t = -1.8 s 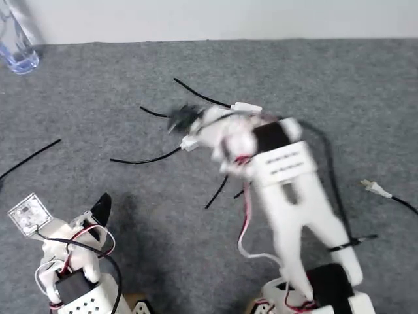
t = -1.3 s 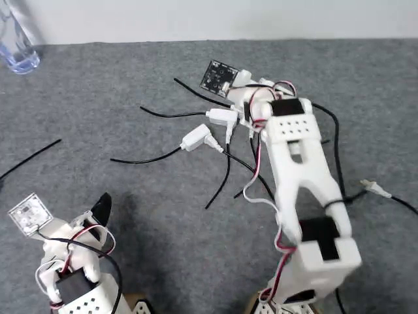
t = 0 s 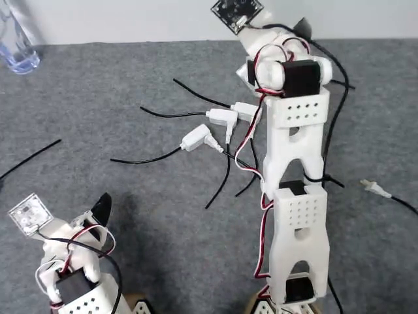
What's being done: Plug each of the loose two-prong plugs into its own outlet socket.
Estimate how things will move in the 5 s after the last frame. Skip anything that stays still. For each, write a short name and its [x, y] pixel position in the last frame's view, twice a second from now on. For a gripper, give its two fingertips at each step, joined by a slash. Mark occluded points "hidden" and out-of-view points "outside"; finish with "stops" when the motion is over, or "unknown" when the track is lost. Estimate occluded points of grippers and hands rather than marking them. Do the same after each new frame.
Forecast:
white socket with inserted plug and black cords: [289, 93] [287, 101] stops
left gripper: [47, 213]/[106, 193] [54, 217]/[112, 200] [61, 229]/[108, 221] [62, 227]/[106, 220] [27, 219]/[53, 202] outside outside outside outside outside outside
right gripper: [270, 59]/[304, 18] [278, 92]/[310, 72] [281, 141]/[313, 124] [286, 176]/[316, 166] [282, 198]/[308, 192] [277, 204]/[301, 198] stops

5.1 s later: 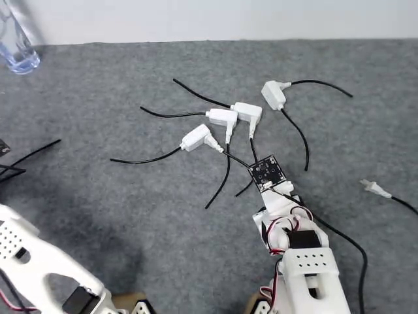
white outlet socket with black cord: [7, 169] [4, 154] hidden hidden hidden hidden [121, 149] [167, 206] [195, 239] [200, 228] [200, 229]
left gripper: outside outside outside outside outside [29, 126]/[44, 123] [99, 159]/[114, 173] [144, 203]/[151, 222] [174, 233]/[175, 253] [178, 217]/[180, 238] [179, 218]/[180, 239]
right gripper: [276, 203]/[300, 196] [276, 203]/[300, 196] [276, 203]/[300, 196] [276, 203]/[300, 196] [276, 203]/[300, 196] [276, 203]/[300, 196] [276, 203]/[300, 196] [276, 203]/[300, 196] [277, 203]/[300, 196] [277, 203]/[300, 196] [284, 197]/[312, 192]

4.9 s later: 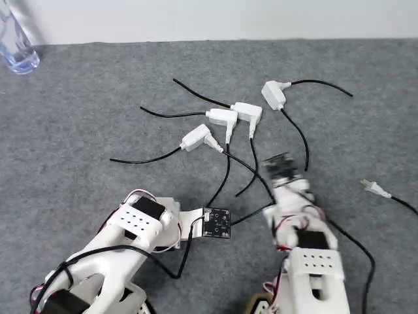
white outlet socket with black cord: [200, 228] [201, 230] [202, 219] stops
left gripper: [179, 218]/[180, 239] [179, 217]/[180, 239] [185, 207]/[188, 250] [175, 195]/[182, 231] [163, 186]/[173, 219] [126, 184]/[150, 206] [93, 191]/[127, 194] [80, 195]/[116, 190] [77, 195]/[117, 187] [80, 195]/[125, 184] [80, 195]/[125, 184]
right gripper: [283, 198]/[309, 193] [289, 192]/[323, 190] [279, 194]/[313, 184] [279, 194]/[313, 184] [279, 195]/[313, 185] [279, 201]/[315, 192] [289, 201]/[331, 191] [309, 197]/[361, 181] [357, 159]/[408, 163] [377, 148]/[412, 155] [369, 183]/[393, 174]

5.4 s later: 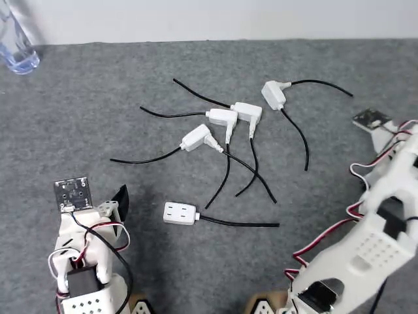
white two-prong plug with black cord: hidden hidden [385, 212] [380, 212] [366, 214] [352, 217] [344, 219] [342, 221] [343, 219] [344, 218] [348, 214]
right gripper: [370, 198]/[387, 183] [372, 198]/[385, 186] [371, 199]/[382, 188] [362, 200]/[373, 190] [346, 203]/[355, 192] [330, 206]/[338, 194] [325, 211]/[335, 197] [326, 214]/[338, 199] [324, 214]/[338, 197] [322, 214]/[337, 196] [331, 211]/[344, 192]

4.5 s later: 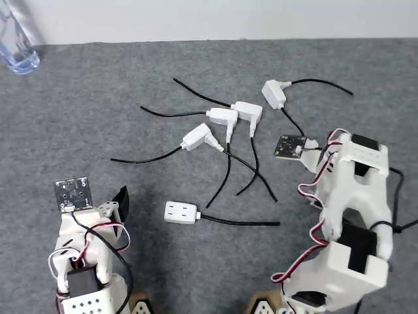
white two-prong plug with black cord: [344, 218] [348, 214] [350, 212] [348, 212] [327, 209] [296, 205] [264, 201] [249, 196] [238, 189] [229, 185] hidden
left gripper: [80, 196]/[125, 186] [80, 196]/[125, 186] [80, 196]/[125, 186] [83, 195]/[129, 186] [100, 193]/[145, 187] [125, 190]/[167, 189] [150, 187]/[190, 191] [158, 180]/[196, 187] [161, 175]/[196, 174] [167, 182]/[198, 172] [169, 188]/[199, 176]
right gripper: [322, 214]/[337, 196] [331, 211]/[344, 192] [329, 208]/[340, 192] [324, 206]/[333, 193] [299, 205]/[307, 193] [261, 203]/[267, 192] [222, 201]/[227, 190] [207, 195]/[212, 184] [207, 184]/[212, 173] [203, 179]/[208, 168] [201, 180]/[207, 169]

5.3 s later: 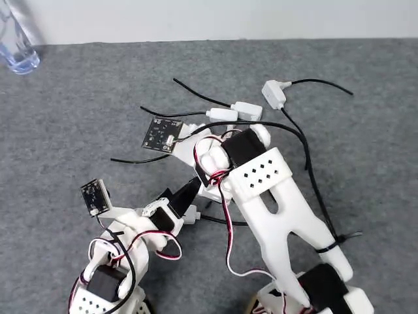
left gripper: [169, 188]/[199, 177] [168, 188]/[197, 176] [169, 188]/[197, 177] [168, 187]/[195, 177] [168, 187]/[193, 177] [152, 183]/[181, 168] [48, 200]/[70, 170] [27, 226]/[46, 205] [30, 226]/[51, 206] stops
right gripper: [202, 181]/[207, 170] [201, 181]/[206, 170] [201, 190]/[206, 179] [187, 190]/[191, 179] [185, 183]/[189, 172] [193, 181]/[197, 170] [181, 182]/[185, 171] [171, 207]/[173, 195] [170, 209]/[172, 197] [168, 210]/[170, 198] [170, 212]/[171, 200]

